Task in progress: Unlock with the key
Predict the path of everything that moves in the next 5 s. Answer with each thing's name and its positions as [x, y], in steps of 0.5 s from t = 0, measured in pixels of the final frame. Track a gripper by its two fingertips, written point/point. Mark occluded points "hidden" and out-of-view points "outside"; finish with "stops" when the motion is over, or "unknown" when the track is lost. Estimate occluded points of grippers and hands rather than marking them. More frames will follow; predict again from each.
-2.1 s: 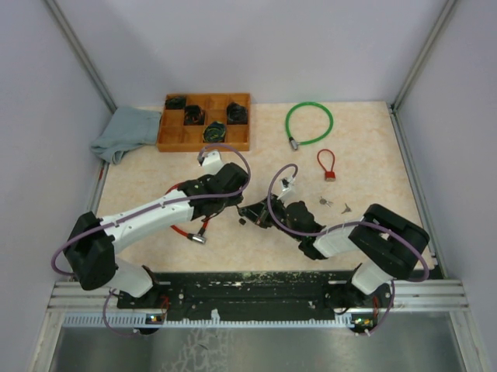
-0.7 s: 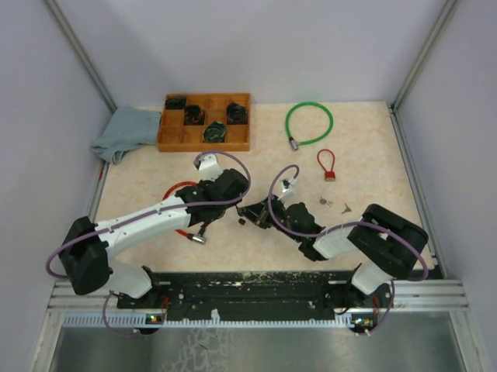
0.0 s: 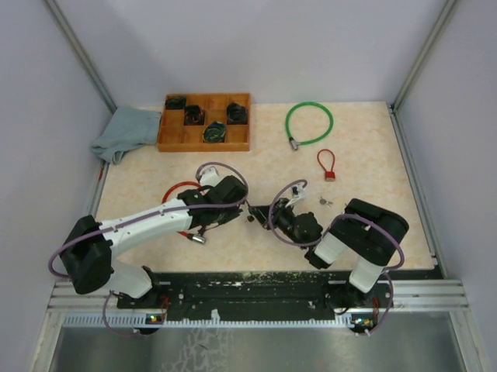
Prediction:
orange and black padlock: hidden [240, 195] [239, 196] [242, 204] [245, 212] [248, 218] [248, 219] [248, 219] [240, 216] [231, 203] [225, 199]
black-headed keys on a ring: [251, 212] [262, 214] [267, 213] [270, 212] [274, 213] [279, 216] [282, 217] [284, 217] [284, 217] [283, 217] [274, 220]
robot's left gripper: [235, 211]/[236, 211] [211, 197]/[227, 190] [224, 189]/[241, 188] [236, 201]/[249, 201] [237, 217]/[253, 216] [241, 224]/[259, 223] [239, 215]/[259, 214] [239, 218]/[256, 218] [234, 216]/[246, 217] [223, 202]/[234, 204] [222, 199]/[234, 196]
robot's right gripper: [250, 207]/[250, 207] [262, 210]/[262, 210] [267, 208]/[267, 207] [270, 207]/[270, 207] [274, 206]/[274, 206] [280, 210]/[280, 210] [283, 212]/[283, 212] [284, 212]/[284, 212] [284, 212]/[284, 212] [283, 212]/[283, 212] [273, 216]/[273, 216]

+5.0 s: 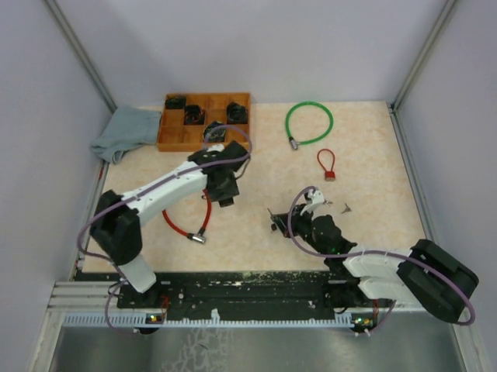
orange and black padlock: [224, 198] [235, 191] [240, 197] [241, 198] [240, 198] [237, 199] [238, 200] [238, 199] [238, 200] [237, 201] [236, 206]
black-headed keys on a ring: [273, 220] [264, 219] [257, 214] [255, 216] [253, 215] [252, 215] [249, 215] [249, 215] [250, 215] [247, 216] [247, 220]
robot's left gripper: [220, 199]/[231, 196] [232, 191]/[242, 186] [238, 197]/[248, 191] [239, 198]/[249, 192] [237, 199]/[246, 193] [235, 201]/[244, 194] [235, 201]/[245, 195] [236, 201]/[245, 194] [236, 201]/[246, 195] [235, 203]/[244, 197] [233, 208]/[242, 201]
robot's right gripper: [273, 216]/[273, 216] [263, 214]/[263, 214] [255, 210]/[255, 210] [252, 212]/[253, 212] [251, 211]/[251, 211] [249, 211]/[249, 211] [247, 212]/[248, 211] [248, 210]/[248, 210] [248, 209]/[249, 209] [247, 210]/[248, 210] [245, 213]/[245, 213]

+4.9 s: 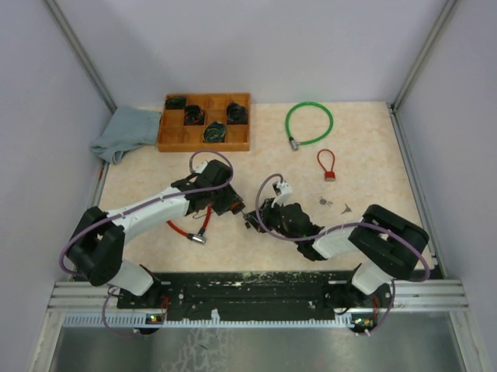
black-headed keys on a ring: [246, 219] [249, 222] [252, 226] [258, 220] [262, 210] hidden hidden hidden [243, 202] [249, 199] [249, 200]
robot's left gripper: [233, 208]/[242, 201] [232, 209]/[241, 202] [231, 212]/[240, 205] [222, 213]/[242, 200] [224, 201]/[246, 188] [242, 203]/[252, 196] [247, 199]/[247, 199] [240, 194]/[240, 194] [241, 189]/[241, 189] [247, 187]/[247, 187] [246, 187]/[246, 187]
robot's right gripper: [245, 213]/[246, 213] [245, 216]/[246, 216] [252, 223]/[252, 223] [257, 216]/[257, 216] [257, 205]/[258, 205] [250, 203]/[250, 203] [250, 203]/[250, 203] [244, 214]/[255, 200] [254, 198]/[263, 187] [251, 199]/[252, 191] [251, 201]/[251, 198]

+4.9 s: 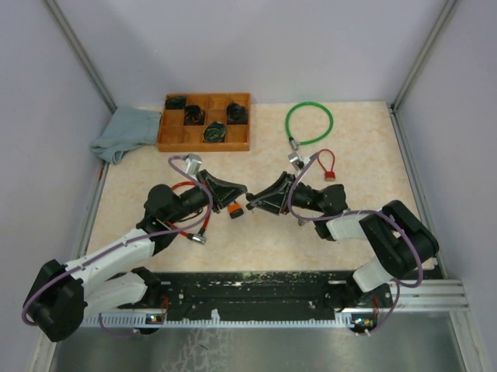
orange and black padlock: [235, 208] [235, 208] [235, 208] [235, 208] [235, 208] [235, 208] [235, 208] [235, 208] [234, 208] [233, 202] [231, 198]
black-headed keys on a ring: [249, 200] [250, 202] [253, 203] [254, 205] [258, 205] [269, 210] [271, 208] [274, 205] [267, 215] [256, 217] [248, 219]
robot's left gripper: [246, 187]/[246, 187] [247, 188]/[247, 188] [248, 189]/[248, 189] [249, 190]/[249, 190] [239, 186]/[251, 188] [228, 202]/[250, 197] [224, 210]/[245, 206] [228, 210]/[241, 208] [227, 207]/[240, 204] [228, 197]/[239, 193] [225, 198]/[235, 191]
robot's right gripper: [251, 201]/[251, 198] [252, 201]/[252, 196] [252, 200]/[252, 196] [252, 199]/[252, 198] [257, 197]/[257, 197] [270, 206]/[270, 205] [275, 200]/[275, 200] [275, 201]/[276, 201] [264, 212]/[265, 212] [253, 214]/[253, 214] [248, 216]/[248, 215]

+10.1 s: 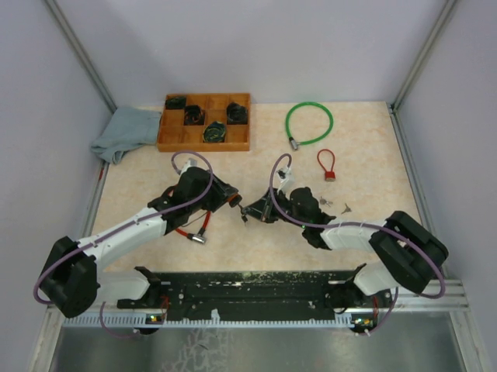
black-headed keys on a ring: [244, 213] [243, 215] [242, 215] [243, 215] [244, 215] [250, 219] [254, 218] [256, 218] [256, 219] hidden hidden
robot's left gripper: [230, 198]/[237, 191] [230, 199]/[237, 192] [227, 200]/[234, 192] [229, 200]/[235, 192] [228, 200]/[236, 192] [227, 200]/[236, 193] [228, 209]/[238, 204] [222, 210]/[242, 200] [229, 207]/[247, 197] [245, 208]/[253, 202] [249, 207]/[250, 206]
robot's right gripper: [243, 209]/[244, 209] [243, 209]/[243, 209] [241, 209]/[241, 209] [242, 209]/[243, 209] [244, 211]/[244, 211] [248, 215]/[248, 215] [254, 213]/[254, 213] [258, 215]/[258, 215] [256, 213]/[256, 213] [252, 214]/[252, 214] [251, 211]/[251, 211]

